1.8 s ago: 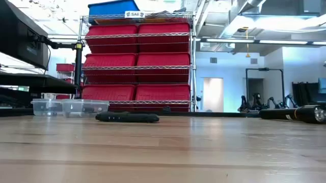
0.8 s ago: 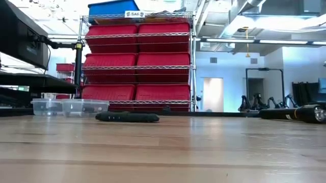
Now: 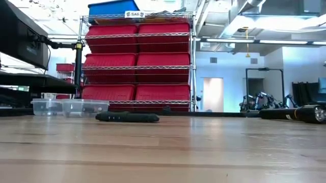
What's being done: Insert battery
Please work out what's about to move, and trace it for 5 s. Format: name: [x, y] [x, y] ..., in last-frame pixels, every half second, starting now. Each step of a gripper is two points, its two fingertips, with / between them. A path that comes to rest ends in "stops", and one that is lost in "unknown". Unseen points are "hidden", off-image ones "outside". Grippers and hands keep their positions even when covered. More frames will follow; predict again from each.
left gripper: outside outside outside [99, 43]/[97, 42] [102, 51]/[100, 50] [103, 53]/[101, 52] [103, 53]/[101, 52] [103, 54]/[101, 53] [108, 61]/[106, 60] [118, 78]/[116, 77] [130, 94]/[128, 93]
right gripper: outside outside outside [161, 66]/[174, 44] [137, 93]/[151, 70] [131, 107]/[146, 82] [130, 114]/[144, 86] [128, 115]/[144, 85] [128, 115]/[144, 87] stops

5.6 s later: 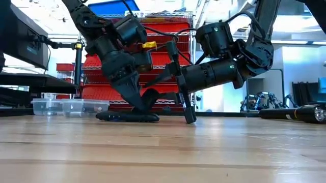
left gripper: [145, 111]/[142, 110] [142, 110]/[140, 109] [134, 89]/[132, 88] [130, 69]/[128, 68] [130, 62]/[128, 61] [128, 64]/[126, 63] stops
right gripper: [131, 114]/[143, 86] [130, 114]/[142, 86] [129, 113]/[141, 87] [128, 112]/[141, 88] [128, 112]/[142, 89] [128, 112]/[142, 89] [129, 114]/[142, 87] [129, 115]/[142, 86] [127, 116]/[142, 98] [126, 116]/[142, 105] [127, 116]/[142, 104]

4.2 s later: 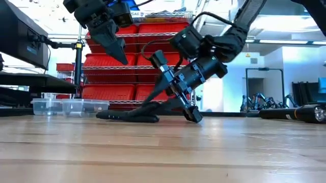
black remote control: [127, 116] [128, 117] [128, 117] [131, 115] [141, 118] [144, 118] [145, 118] [145, 118] [145, 118] [141, 118] [141, 118]
black battery cover: [144, 117] [144, 117] [145, 116] [148, 117] [152, 115] [159, 117] [160, 117] [160, 117] [159, 117] [149, 115] [151, 116]
left gripper: [127, 65]/[125, 64] [127, 65]/[125, 64] [127, 65]/[125, 64] [127, 65]/[125, 64] [127, 65]/[125, 64] [126, 65]/[124, 64] [119, 72]/[117, 71] [120, 98]/[118, 97] [128, 121]/[126, 120] stops
right gripper: [126, 116]/[142, 105] [127, 116]/[142, 104] [128, 115]/[142, 104] [132, 114]/[143, 102] [149, 116]/[149, 104] [156, 105]/[148, 96] [185, 119]/[175, 115] [179, 120]/[169, 119] [177, 120]/[168, 120] [169, 120]/[158, 118] [167, 115]/[158, 114]

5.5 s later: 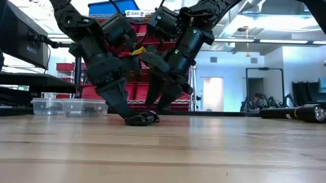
black remote control: [141, 118] [141, 119] [142, 119] [143, 119] [144, 119] [144, 119] [145, 118] [142, 119] [141, 119] [140, 119] [132, 116]
black battery cover: [150, 116] [149, 116] [147, 115] [146, 115] [149, 116] [146, 116] [140, 115] [144, 116] [147, 116] [147, 116] [153, 117]
left gripper: [130, 121]/[128, 119] [123, 108]/[121, 106] [116, 94]/[114, 93] [114, 88]/[112, 87] [114, 88]/[112, 87] [114, 91]/[112, 90] [115, 96]/[113, 95] [117, 96]/[115, 95] [115, 97]/[113, 96] [110, 101]/[108, 100] [105, 102]/[103, 101]
right gripper: [157, 112]/[148, 106] [152, 111]/[142, 106] [146, 111]/[136, 105] [144, 110]/[134, 105] [153, 114]/[145, 111] [154, 113]/[146, 110] [148, 111]/[139, 106] [158, 109]/[148, 104] [163, 115]/[153, 110] [162, 125]/[153, 121] [134, 120]/[125, 114]

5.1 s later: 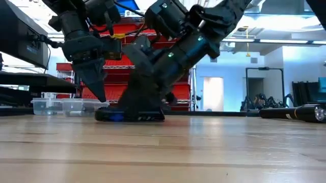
black battery cover: [155, 117] [166, 119] [166, 119] [166, 119] [167, 119] [173, 119] [183, 119] [194, 119] [198, 118] stops
left gripper: [104, 102]/[102, 101] [99, 93]/[97, 92] [106, 100]/[104, 99] [101, 97]/[99, 96] [96, 93]/[94, 92] [96, 94]/[94, 93] [98, 97]/[96, 96] [100, 100]/[98, 99] [116, 97]/[113, 95] [140, 89]/[137, 88] [166, 96]/[163, 94]
right gripper: [128, 119]/[119, 112] [132, 86]/[125, 75] [178, 98]/[172, 93] [174, 108]/[168, 104] [170, 117]/[163, 115] [166, 114]/[160, 113] [163, 103]/[158, 102] [160, 91]/[156, 91] [174, 89]/[168, 88] [199, 94]/[191, 89] [213, 104]/[203, 96]

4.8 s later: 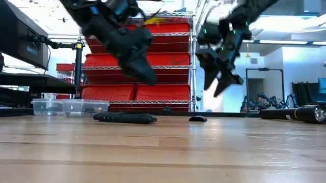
left gripper: [154, 85]/[151, 83] [184, 112]/[181, 110] [195, 120]/[192, 118] [198, 120]/[196, 118] [207, 120]/[205, 117] [174, 55]/[172, 53] [148, 7]/[146, 6] outside outside outside outside
right gripper: [214, 97]/[205, 90] [210, 114]/[201, 105] [206, 119]/[199, 110] [205, 117]/[198, 106] [208, 105]/[202, 92] [216, 51]/[205, 42] [221, 12]/[206, 6] outside outside outside outside

